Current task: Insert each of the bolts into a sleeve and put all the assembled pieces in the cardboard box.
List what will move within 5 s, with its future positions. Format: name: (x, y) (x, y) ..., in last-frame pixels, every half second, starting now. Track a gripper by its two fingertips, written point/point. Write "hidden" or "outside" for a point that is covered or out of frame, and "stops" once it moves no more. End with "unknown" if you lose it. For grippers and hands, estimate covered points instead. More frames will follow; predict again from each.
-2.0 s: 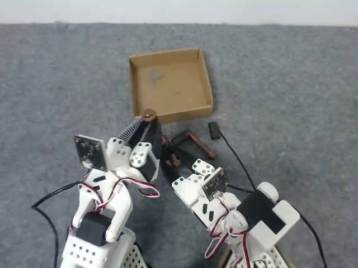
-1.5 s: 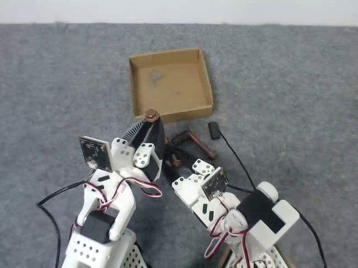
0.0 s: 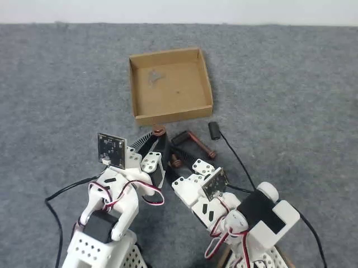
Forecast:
copper bolt: (159, 136) (161, 140) (162, 141) (163, 144) (164, 148) (166, 147) (168, 145) (169, 145) (169, 145) (187, 111) (183, 87)
black sleeve: (164, 150) (164, 149) (164, 149) (164, 149) (164, 149) (166, 148) (168, 146) (169, 145) (169, 145) (187, 112) (183, 88)
left gripper: (154, 133)/(166, 134) (156, 136)/(183, 136) (156, 139)/(184, 140) (157, 141)/(182, 144) (157, 141)/(183, 144) (137, 130)/(165, 130) (111, 130)/(135, 125) (109, 143)/(130, 138) (108, 149)/(113, 149) (102, 149)/(107, 150) (102, 149)/(107, 150)
right gripper: (161, 154)/(169, 147) (161, 154)/(169, 146) (161, 154)/(169, 146) (161, 154)/(169, 146) (161, 154)/(169, 147) (162, 152)/(171, 146) (164, 150)/(173, 144) (166, 149)/(175, 143) (166, 149)/(175, 143) (182, 113)/(194, 109) (178, 91)/(189, 87)

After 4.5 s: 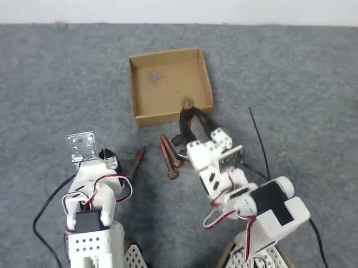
copper bolt: (187, 111) (183, 87) (180, 64) (193, 66) (195, 80) (194, 87) (194, 94) stops
black sleeve: (187, 112) (183, 88) (180, 64) (193, 65) (195, 79) (194, 86) (193, 92) stops
right gripper: (182, 113)/(194, 109) (178, 91)/(189, 87) (175, 69)/(185, 65) (189, 70)/(199, 67) (191, 83)/(201, 80) (192, 82)/(205, 79) (193, 82)/(210, 77) (209, 71)/(226, 68) (216, 74)/(233, 72) (218, 101)/(235, 98) (219, 125)/(235, 121)

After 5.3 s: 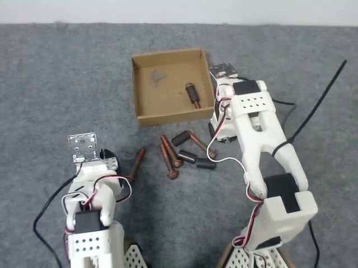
left gripper: (102, 150)/(107, 150) (102, 150)/(107, 150) (102, 150)/(107, 150) (102, 150)/(107, 150) (102, 150)/(107, 150) (102, 150)/(107, 150) (102, 150)/(107, 150) (102, 150)/(107, 150) (96, 149)/(101, 149) (96, 146)/(101, 146) (125, 160)/(133, 161)
right gripper: (218, 131)/(233, 128) (208, 128)/(222, 124) (207, 131)/(221, 127) (208, 132)/(220, 130) (214, 131)/(224, 129) (227, 133)/(237, 132) (237, 156)/(247, 154) (248, 167)/(258, 166) stops

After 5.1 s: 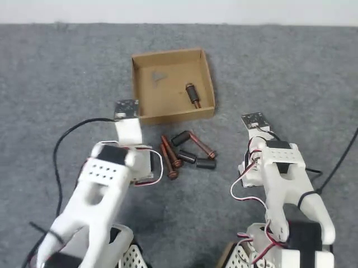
copper bolt: hidden hidden (126, 159) (123, 155) (123, 153) (123, 149) (123, 141) (125, 136) stops
left gripper: (130, 162)/(139, 164) (136, 171)/(142, 172) (117, 161)/(123, 161) (105, 157)/(110, 156) (107, 162)/(112, 162) (107, 155)/(112, 156) (106, 146)/(111, 147) (114, 132)/(118, 132) (110, 128)/(115, 126) (108, 133)/(116, 126) (109, 135)/(118, 125)

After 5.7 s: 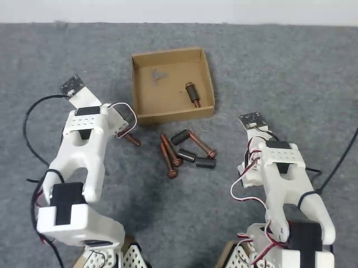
black sleeve: hidden hidden hidden hidden hidden hidden hidden hidden (225, 70) (214, 73) (197, 100)
copper bolt: (126, 135) (124, 136) (120, 140) (115, 143) (111, 150) (111, 152) stops
left gripper: (110, 137)/(121, 123) (111, 136)/(120, 127) (111, 136)/(119, 131) (108, 137)/(117, 135) (106, 143)/(115, 142) (106, 145)/(115, 144) stops
right gripper: (248, 168)/(258, 166) (248, 168)/(258, 166) (248, 168)/(258, 166) (248, 168)/(258, 166) (247, 166)/(257, 164) (240, 144)/(250, 141) (230, 116)/(240, 113) (223, 91)/(233, 88) (219, 73)/(231, 72) (208, 76)/(220, 75) (191, 103)/(202, 101)

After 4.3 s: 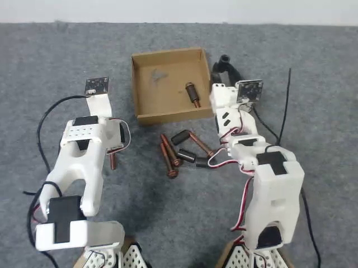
black sleeve: (224, 63) (200, 90) (192, 114) (193, 123) (195, 131) (196, 136) (196, 136) (194, 137) (189, 140) (187, 141) (186, 141)
copper bolt: (112, 152) (112, 153) (113, 153) (112, 142) (112, 132) hidden (131, 74) (160, 84) (174, 89) (179, 99) (182, 107)
left gripper: (107, 146)/(116, 145) (107, 146)/(116, 145) (108, 146)/(117, 145) (107, 135)/(116, 134) (107, 123)/(116, 123) (108, 93)/(117, 93) (126, 71)/(136, 70) (155, 80)/(166, 80) (168, 85)/(180, 86) (174, 95)/(185, 96) (177, 103)/(188, 104)
right gripper: (217, 65)/(229, 65) (194, 93)/(205, 92) (186, 118)/(197, 116) (188, 127)/(199, 124) (189, 135)/(200, 132) (190, 140)/(201, 137) (190, 140)/(201, 137) (188, 141)/(200, 138) (184, 144)/(195, 139) stops

